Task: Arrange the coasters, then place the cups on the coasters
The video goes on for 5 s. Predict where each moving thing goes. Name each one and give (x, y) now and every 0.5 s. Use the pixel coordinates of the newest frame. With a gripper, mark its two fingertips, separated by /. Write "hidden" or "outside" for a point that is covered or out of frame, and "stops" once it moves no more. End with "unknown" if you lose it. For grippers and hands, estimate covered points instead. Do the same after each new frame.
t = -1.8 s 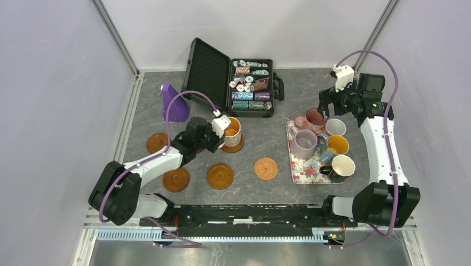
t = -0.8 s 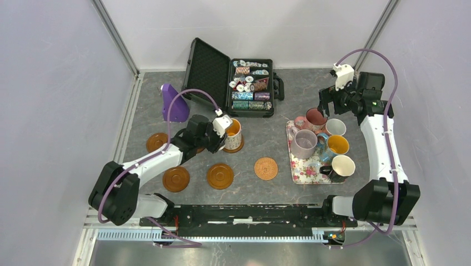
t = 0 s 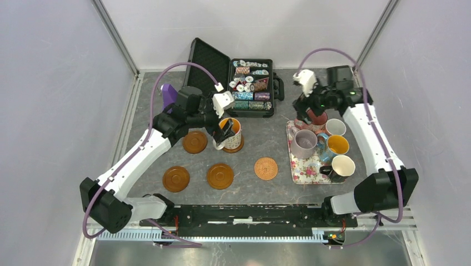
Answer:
lilac mug: (303, 143) (303, 143) (303, 143) (303, 143) (304, 146) (306, 152) (307, 154) stops
robot's left gripper: (225, 115)/(235, 133) (228, 121)/(237, 138) (229, 121)/(237, 138) (229, 120)/(238, 137) (237, 125)/(244, 142) (256, 129)/(261, 146) (268, 139)/(267, 159) (292, 141)/(290, 158) (293, 149)/(290, 159) (294, 151)/(293, 160) (294, 155)/(294, 158)
robot's right gripper: (298, 117)/(310, 101) (288, 128)/(295, 113) (291, 138)/(296, 127) (291, 141)/(297, 130) (291, 144)/(294, 133) (295, 157)/(295, 145) (295, 137)/(301, 119) (324, 116)/(339, 104) (335, 111)/(351, 103) stops

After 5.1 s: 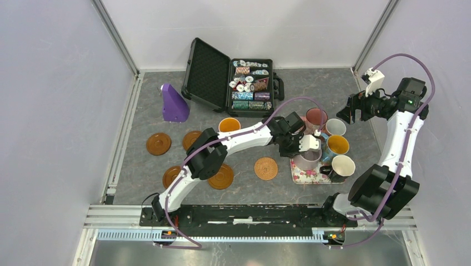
lilac mug: (308, 155) (303, 137) (249, 95) (183, 109) (150, 124) (153, 133) (154, 137) stops
robot's left gripper: (293, 154)/(293, 158) (288, 142)/(289, 145) (240, 99)/(242, 102) (168, 115)/(171, 116) (143, 137)/(146, 138) (145, 143)/(147, 145) (145, 146)/(148, 148) (147, 147)/(149, 149) (143, 147)/(151, 154) (129, 134)/(143, 146) (154, 102)/(168, 116)
robot's right gripper: (337, 114)/(353, 105) (337, 114)/(352, 106) (332, 114)/(347, 106) (322, 111)/(336, 102) (319, 110)/(333, 101) (319, 111)/(334, 102) (320, 113)/(335, 104) (320, 113)/(335, 104) (320, 113)/(335, 104) (320, 114)/(335, 105) (322, 111)/(337, 100)

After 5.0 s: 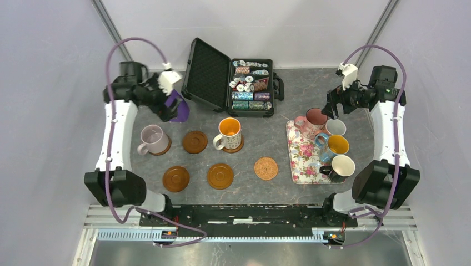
pink patterned mug: (313, 123) (313, 123) (313, 123) (313, 123) (314, 123) (309, 128) (306, 131) (306, 130) (307, 125) (311, 99) (218, 71)
robot's left gripper: (164, 100)/(177, 115) (257, 105)/(262, 124) (286, 116)/(290, 134) (298, 119)/(301, 134) (301, 128)/(302, 132) (294, 133)/(296, 136) (292, 136)/(295, 141) (293, 139)/(295, 143) (293, 136)/(295, 139) (299, 110)/(302, 113) (213, 80)/(217, 82)
robot's right gripper: (322, 111)/(338, 101) (329, 111)/(347, 101) (343, 109)/(362, 103) (346, 110)/(366, 104) (348, 111)/(368, 105) (347, 112)/(366, 106) (347, 112)/(366, 106) (348, 112)/(368, 107) (347, 113)/(366, 107) (344, 111)/(363, 106) (337, 109)/(354, 103)

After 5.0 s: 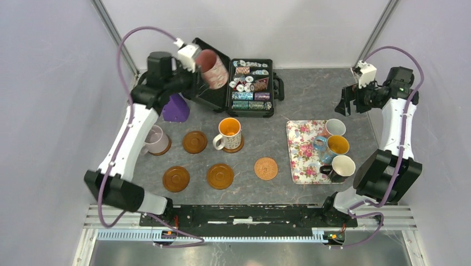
pink patterned mug: (211, 69) (190, 113) (192, 132) stops
robot's left gripper: (207, 84)/(211, 85) (181, 129)/(184, 130) (184, 143)/(187, 145) (185, 144)/(188, 146) (185, 143)/(187, 145) (181, 143)/(188, 150) (172, 115)/(186, 130) (226, 110)/(232, 129) (276, 116)/(278, 133) (306, 129)/(307, 145) (311, 138)/(311, 152)
robot's right gripper: (335, 109)/(353, 102) (327, 108)/(344, 100) (328, 108)/(345, 101) (329, 109)/(346, 101) (329, 109)/(347, 102) (329, 109)/(347, 101) (329, 109)/(347, 101) (346, 116)/(364, 105) (355, 152)/(364, 147) (345, 146)/(352, 142) (337, 145)/(342, 141)

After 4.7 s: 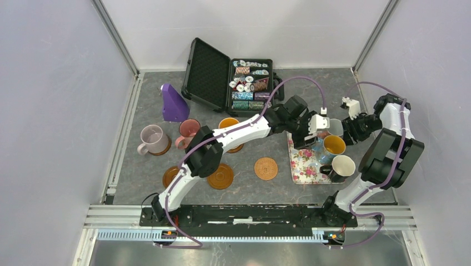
blue mug with yellow interior: (330, 148) (325, 151) (322, 154) (323, 155) (321, 154) (306, 140) (274, 136) (239, 154) (220, 167) stops
robot's left gripper: (311, 133)/(312, 149) (310, 143)/(310, 150) (310, 149)/(309, 157) (309, 154)/(309, 158) (308, 153)/(308, 157) (302, 143)/(303, 146) (263, 136)/(264, 140) (221, 161)/(222, 165) (208, 172)/(209, 176) (208, 173)/(210, 177) (207, 167)/(211, 181)
robot's right gripper: (341, 144)/(347, 140) (336, 144)/(341, 140) (331, 148)/(337, 145) (330, 148)/(337, 143) (330, 144)/(341, 138) (329, 142)/(342, 135) (330, 140)/(343, 133) (331, 138)/(344, 132) stops

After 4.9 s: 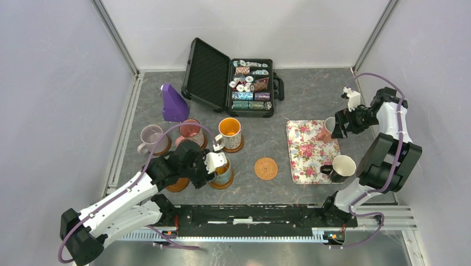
small salmon cup with white interior: (331, 129) (331, 129) (331, 129) (331, 129) (331, 130) (327, 133) (324, 136) (321, 139) (317, 140) (292, 132) (273, 140)
robot's left gripper: (207, 167)/(212, 180) (209, 154)/(213, 173) (259, 118)/(264, 135) (279, 117)/(284, 132) (282, 115)/(287, 130) (295, 124)/(300, 138) (302, 130)/(308, 145) (305, 139)/(309, 150) (305, 146)/(306, 147) (283, 143)/(285, 145) (262, 149)/(264, 150)
robot's right gripper: (332, 136)/(346, 130) (335, 134)/(349, 126) (343, 127)/(357, 119) (351, 110)/(365, 102) (344, 127)/(354, 121) (334, 140)/(343, 135) (332, 142)/(340, 137) (327, 144)/(336, 139) (322, 143)/(331, 138) (323, 130)/(335, 125) (325, 129)/(337, 124)

